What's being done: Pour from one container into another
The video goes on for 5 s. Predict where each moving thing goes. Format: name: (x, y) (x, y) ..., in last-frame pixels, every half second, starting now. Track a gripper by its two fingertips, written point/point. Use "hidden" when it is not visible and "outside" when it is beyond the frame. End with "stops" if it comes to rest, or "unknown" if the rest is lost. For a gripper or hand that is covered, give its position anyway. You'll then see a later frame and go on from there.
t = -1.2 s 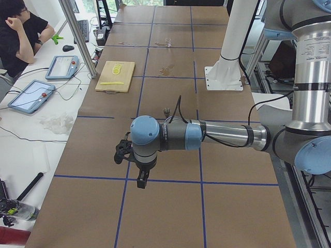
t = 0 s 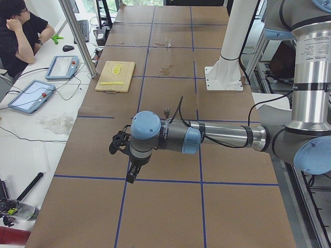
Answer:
robot's left gripper: (132, 179)/(142, 161) (121, 174)/(133, 158) (112, 161)/(127, 148) (118, 148)/(134, 136) (130, 134)/(143, 123) (143, 119)/(152, 108) (149, 112)/(155, 100) (157, 112)/(161, 101) (162, 117)/(165, 105) (164, 117)/(167, 105) (164, 120)/(167, 108)

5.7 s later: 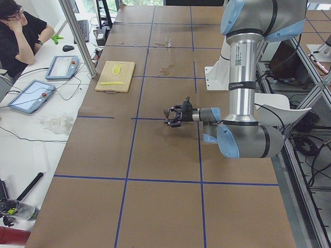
steel jigger: (167, 116) (167, 116) (167, 116) (167, 116) (167, 116) (167, 116) (167, 116) (169, 112) (172, 108) (174, 103) (173, 99)
robot's left gripper: (164, 122)/(167, 111) (164, 122)/(167, 112) (164, 120)/(165, 114) (164, 121)/(165, 115) (164, 121)/(166, 115) (165, 121)/(166, 115) (165, 119)/(166, 117) (165, 116)/(166, 114) (168, 109)/(170, 107) (172, 106)/(175, 104) (170, 102)/(173, 101)

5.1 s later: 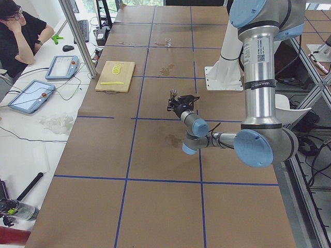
robot's left gripper: (169, 100)/(172, 100) (161, 85)/(164, 86) (154, 71)/(157, 71) (157, 60)/(160, 60) stops
robot's right gripper: (167, 4)/(166, 1) (167, 5)/(166, 1) (167, 4)/(166, 1) (167, 4)/(166, 1) (167, 4)/(167, 1) (166, 3)/outside (166, 5)/(167, 2) (165, 18)/(167, 15) (166, 30)/(168, 26) (167, 35)/(169, 30) (166, 38)/(168, 33)

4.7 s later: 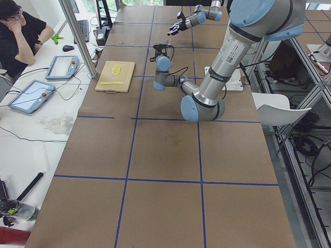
robot's right gripper: (167, 36)/(169, 31) (166, 40)/(168, 35) (165, 42)/(167, 37) (165, 45)/(167, 39) (165, 45)/(167, 39) (165, 46)/(167, 40) (166, 46)/(167, 41) (166, 46)/(167, 41) (165, 46)/(166, 42) (165, 45)/(166, 42) (163, 42)/(164, 38)

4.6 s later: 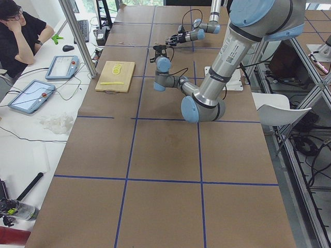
small clear glass cup: (168, 41) (165, 40) (162, 39) (159, 38) (158, 35) (157, 34) (157, 35) (156, 37) (156, 38) stops
robot's right gripper: (165, 45)/(166, 41) (163, 42)/(164, 37) (160, 43)/(160, 39) (156, 41)/(156, 38) (156, 37)/(156, 32) (154, 38)/(154, 33) (153, 39)/(153, 33) (153, 41)/(153, 35) stops

